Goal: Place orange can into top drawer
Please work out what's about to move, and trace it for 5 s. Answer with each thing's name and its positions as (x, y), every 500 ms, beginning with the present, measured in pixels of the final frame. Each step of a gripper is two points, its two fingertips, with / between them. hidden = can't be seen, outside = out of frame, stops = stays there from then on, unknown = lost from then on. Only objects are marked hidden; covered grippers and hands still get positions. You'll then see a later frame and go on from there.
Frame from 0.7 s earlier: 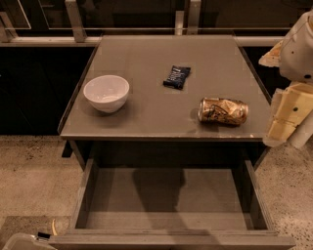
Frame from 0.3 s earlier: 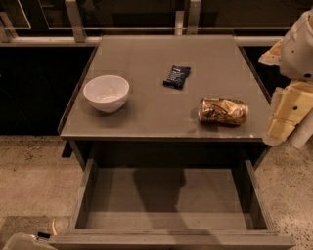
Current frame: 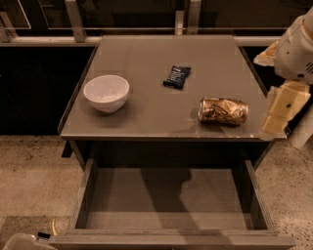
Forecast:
orange soda can: (224, 111) (224, 111) (224, 111) (224, 111) (224, 111) (223, 111) (223, 111) (221, 114) (220, 117) (217, 124) (215, 143)
robot gripper: (265, 137)/(255, 61) (250, 134)/(240, 69) (241, 134)/(234, 77) (236, 135)/(230, 86) (230, 137)/(227, 94) (225, 128)/(226, 101) (226, 126)/(226, 102) (225, 130)/(225, 104) (225, 134)/(223, 106) (223, 143)/(222, 112) (220, 164)/(220, 128)

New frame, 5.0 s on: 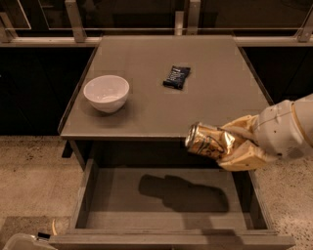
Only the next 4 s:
orange soda can: (215, 143) (217, 159) (219, 169) (221, 175) (224, 181) (222, 185) (221, 189) (220, 193) (219, 198)
robot gripper: (220, 164)/(220, 128) (221, 183)/(222, 146) (222, 192)/(225, 157) (224, 197)/(228, 165) (226, 201)/(231, 172) (225, 204)/(229, 177) (223, 207)/(228, 182) (222, 211)/(227, 187) (220, 217)/(226, 189)

